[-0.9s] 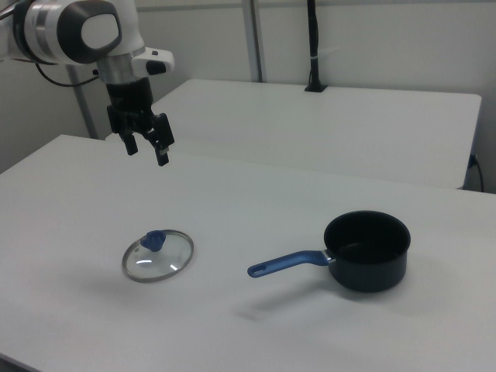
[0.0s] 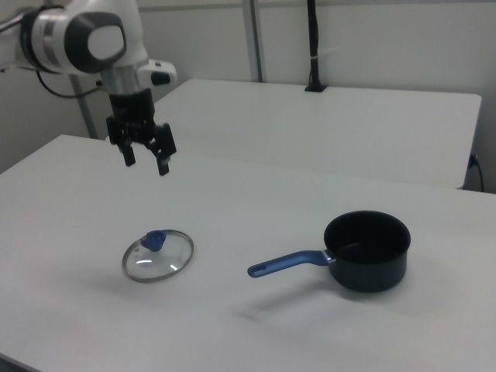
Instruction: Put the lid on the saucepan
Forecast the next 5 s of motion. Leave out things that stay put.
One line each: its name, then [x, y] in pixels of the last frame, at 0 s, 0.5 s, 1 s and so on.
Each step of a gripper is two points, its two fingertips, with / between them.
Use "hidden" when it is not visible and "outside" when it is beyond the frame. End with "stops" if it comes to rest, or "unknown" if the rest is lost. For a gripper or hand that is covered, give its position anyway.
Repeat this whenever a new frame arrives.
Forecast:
glass lid with blue knob: [158, 255] [158, 255] [158, 255] [158, 255] [163, 244] [233, 197] [301, 190] [344, 199] [362, 210] [367, 215] [367, 219]
black two-finger gripper: [130, 164]/[164, 174] [133, 191]/[162, 199] [136, 217]/[161, 224] [140, 243]/[160, 249] [145, 233]/[166, 238] [213, 186]/[233, 194] [279, 180]/[301, 189] [320, 191]/[343, 201] [338, 204]/[361, 214] [343, 210]/[366, 220] [343, 214]/[367, 224]

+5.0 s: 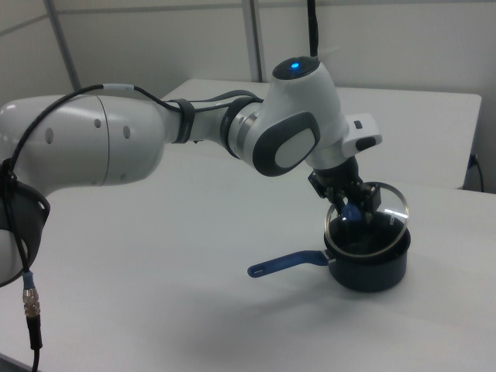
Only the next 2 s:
glass lid with blue knob: [367, 219] [364, 222] [365, 227] [366, 231] [367, 235]
black two-finger gripper: [343, 214]/[367, 224] [340, 216]/[365, 227] [310, 198]/[338, 209] [278, 179]/[309, 190] [250, 162]/[284, 174]

